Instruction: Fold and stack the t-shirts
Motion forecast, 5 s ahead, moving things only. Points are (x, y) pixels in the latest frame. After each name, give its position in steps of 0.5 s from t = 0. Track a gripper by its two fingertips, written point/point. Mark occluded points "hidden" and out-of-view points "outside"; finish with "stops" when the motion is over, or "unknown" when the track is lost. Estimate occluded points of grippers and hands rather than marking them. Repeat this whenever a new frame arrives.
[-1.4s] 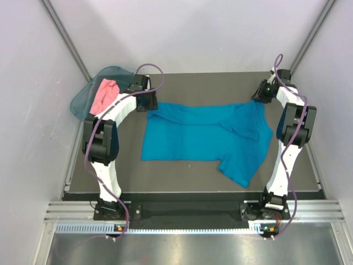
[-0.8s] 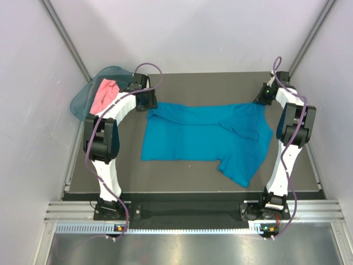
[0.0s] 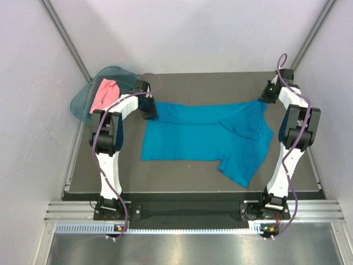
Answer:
robot's left gripper: (154, 119)/(158, 118) (153, 119)/(157, 118) (154, 116)/(160, 114) (157, 114)/(162, 112) (165, 120)/(170, 119) (161, 122)/(167, 120) (156, 119)/(161, 118) (155, 120)/(160, 119) (153, 121)/(160, 119) (156, 115)/(162, 113) (156, 114)/(163, 112)
robot's right gripper: (259, 100)/(260, 100) (263, 100)/(263, 100) (266, 99)/(273, 102) (260, 114)/(266, 118) (225, 123)/(229, 123) (227, 125)/(232, 124) (232, 126)/(232, 126) (229, 124)/(229, 124) (233, 122)/(239, 124) (259, 97)/(265, 102) (260, 98)/(264, 101)

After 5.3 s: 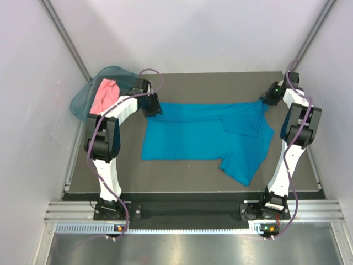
robot's left gripper: (156, 116)/(162, 114) (155, 112)/(161, 109) (156, 108)/(162, 105) (153, 108)/(159, 105) (144, 130)/(150, 127) (139, 155)/(145, 152) (139, 162)/(145, 158) (144, 155)/(144, 155) (140, 156)/(140, 156) (140, 157)/(142, 156) (139, 154)/(143, 152)
robot's right gripper: (260, 99)/(263, 102) (263, 101)/(263, 101) (266, 101)/(267, 102) (266, 103)/(271, 106) (253, 109)/(264, 112) (234, 142)/(246, 142) (236, 145)/(248, 146) (236, 147)/(248, 148) (237, 167)/(246, 169) (247, 175)/(255, 182) (246, 178)/(251, 183)

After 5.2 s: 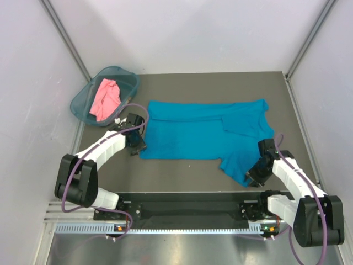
blue t-shirt: (212, 134) (212, 134) (212, 134) (212, 134) (211, 134) (210, 130) (211, 124) (211, 122) stops
robot's left gripper: (138, 153)/(143, 150) (137, 153)/(143, 150) (138, 156)/(144, 154) (140, 156)/(144, 154) (141, 155)/(141, 155) (141, 144)/(141, 144) (144, 130)/(144, 130) (146, 122)/(146, 122) stops
robot's right gripper: (246, 181)/(250, 185) (248, 183)/(248, 183) (250, 176)/(250, 176) (251, 172)/(251, 172) (257, 164)/(257, 164) (262, 149)/(262, 149) (262, 125)/(262, 125) (259, 111)/(259, 112) (257, 111)/(257, 111) (257, 111)/(257, 111) (259, 109)/(259, 109)

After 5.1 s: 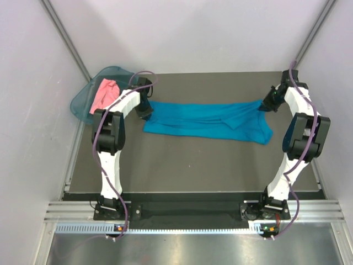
robot's left gripper: (147, 120)/(147, 120) (142, 117)/(149, 114) (145, 118)/(152, 115) (145, 121)/(152, 118) (150, 117)/(150, 117) (147, 108)/(152, 106) (142, 120)/(148, 117) (143, 123)/(149, 121) (146, 125)/(149, 124) (147, 129)/(147, 129) (145, 133)/(145, 133)
robot's right gripper: (259, 110)/(259, 110) (258, 108)/(260, 110) (255, 100)/(263, 106) (236, 116)/(246, 121) (236, 117)/(246, 121) (237, 118)/(246, 122) (236, 124)/(246, 128) (236, 128)/(246, 132) (237, 129)/(247, 133) (234, 127)/(239, 131) (229, 126)/(234, 131)

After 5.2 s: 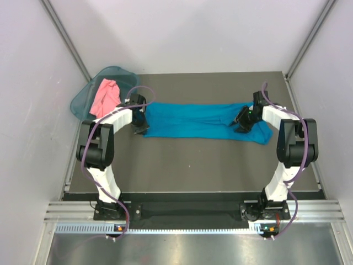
blue t-shirt: (210, 121) (210, 121) (208, 120) (208, 120) (208, 120) (209, 120) (210, 121) (212, 122) (217, 122) (221, 122) (221, 122)
robot's left gripper: (145, 134)/(145, 134) (145, 134)/(145, 134) (144, 134)/(145, 134) (143, 129)/(147, 128) (151, 132)/(153, 131) (150, 135)/(152, 135) (149, 136)/(151, 135) (137, 131)/(146, 129) (143, 132)/(151, 129) (148, 136)/(158, 134) (150, 115)/(160, 114)
robot's right gripper: (230, 126)/(235, 131) (231, 124)/(231, 124) (221, 97)/(225, 100) (245, 111)/(253, 116) (255, 132)/(263, 136) (265, 137)/(265, 137) (268, 139)/(268, 139) (269, 140)/(270, 140) (278, 131)/(278, 131) (277, 125)/(286, 129) (248, 118)/(261, 123)

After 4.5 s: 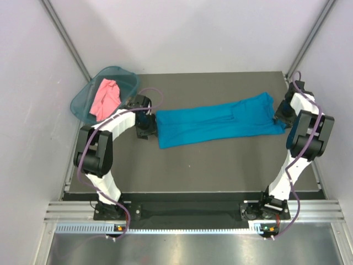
blue t-shirt: (221, 122) (221, 122) (221, 122) (220, 122) (210, 126) (203, 130) (204, 130) (202, 130) (204, 127) stops
robot's left gripper: (148, 138)/(158, 136) (150, 115)/(160, 113) (156, 113)/(163, 112) (158, 115)/(158, 115) (143, 136)/(143, 136) (143, 147)/(143, 147) (146, 154)/(146, 154) (146, 145)/(146, 145) (149, 151)/(149, 151) (158, 158)/(158, 158) (154, 155)/(154, 155)
robot's right gripper: (277, 125)/(285, 128) (249, 118)/(262, 123) (265, 114)/(275, 122) (271, 110)/(281, 117) (267, 119)/(278, 127) (258, 120)/(268, 128) (256, 111)/(261, 115) (254, 109)/(254, 109) (257, 94)/(257, 94) (249, 86)/(256, 91) (234, 105)/(247, 109)

